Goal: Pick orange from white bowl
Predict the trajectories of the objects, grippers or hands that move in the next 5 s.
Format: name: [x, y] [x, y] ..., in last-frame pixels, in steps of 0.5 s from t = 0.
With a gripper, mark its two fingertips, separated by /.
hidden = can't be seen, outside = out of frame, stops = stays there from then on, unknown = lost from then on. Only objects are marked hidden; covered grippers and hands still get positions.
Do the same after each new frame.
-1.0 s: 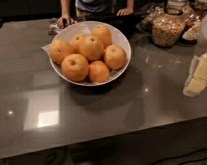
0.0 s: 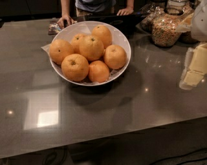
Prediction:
robot gripper: [184, 87]/[177, 30] [173, 78]/[160, 19] [163, 71]/[149, 10] [152, 63]/[138, 4] [137, 53]/[124, 0] [126, 48]/[111, 4] [116, 48]/[101, 11] [107, 50]/[91, 19] [102, 53]/[85, 25] [99, 56]/[83, 31] [99, 58]/[84, 35]

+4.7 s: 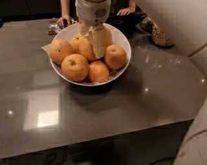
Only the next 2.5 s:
robot gripper: [99, 57]/[83, 33] [99, 59]/[84, 36] [99, 60]/[85, 37] [98, 60]/[86, 39] [99, 60]/[88, 38] [101, 60]/[89, 36]

